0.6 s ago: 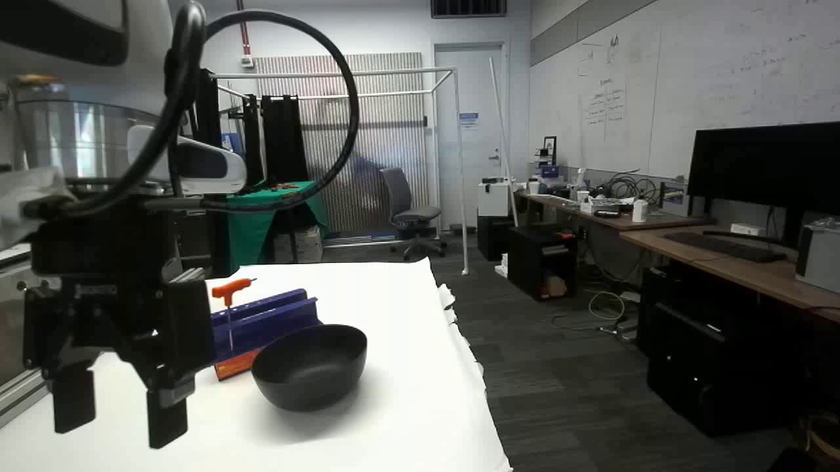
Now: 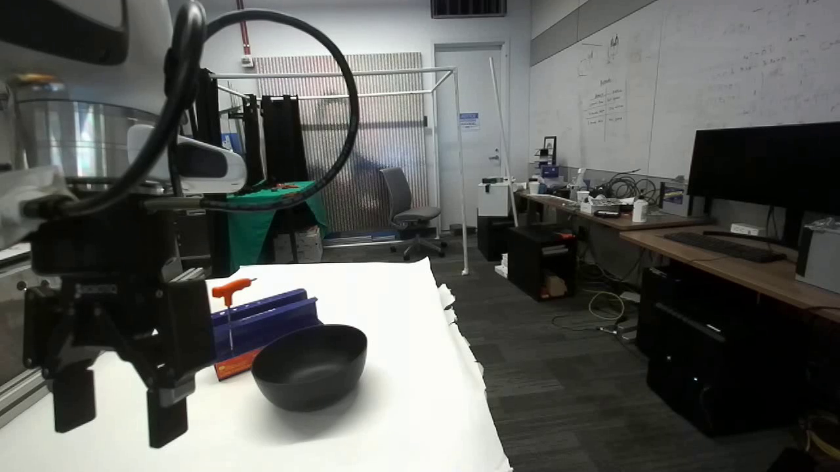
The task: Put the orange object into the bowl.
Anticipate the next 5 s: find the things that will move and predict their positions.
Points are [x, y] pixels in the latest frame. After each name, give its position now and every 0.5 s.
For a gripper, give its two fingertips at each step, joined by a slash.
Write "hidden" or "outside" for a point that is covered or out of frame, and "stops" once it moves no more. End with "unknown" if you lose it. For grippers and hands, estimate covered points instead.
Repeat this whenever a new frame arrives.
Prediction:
orange T-handle hex key: [231, 299] [231, 299] [231, 299] [231, 299] [231, 299] [231, 299] [231, 299] [232, 300] [220, 281] [221, 274] [251, 303]
gripper: [166, 437]/[80, 426] [168, 438]/[82, 426] [201, 377]/[134, 368] [173, 329]/[114, 325] [199, 295]/[154, 292] [244, 275]/[207, 273] [253, 288]/[215, 288] [243, 303]/[224, 303] [230, 293]/[219, 294] [203, 237]/[192, 238] [249, 281]/[240, 284]

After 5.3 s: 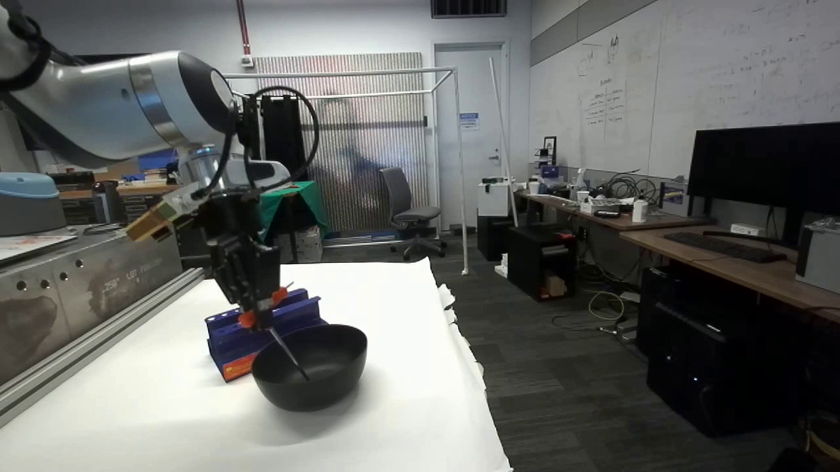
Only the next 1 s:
orange T-handle hex key: [270, 323] [257, 357] [243, 391]
gripper: [268, 327]/[260, 329] [280, 375]/[262, 377] [283, 379]/[252, 380]

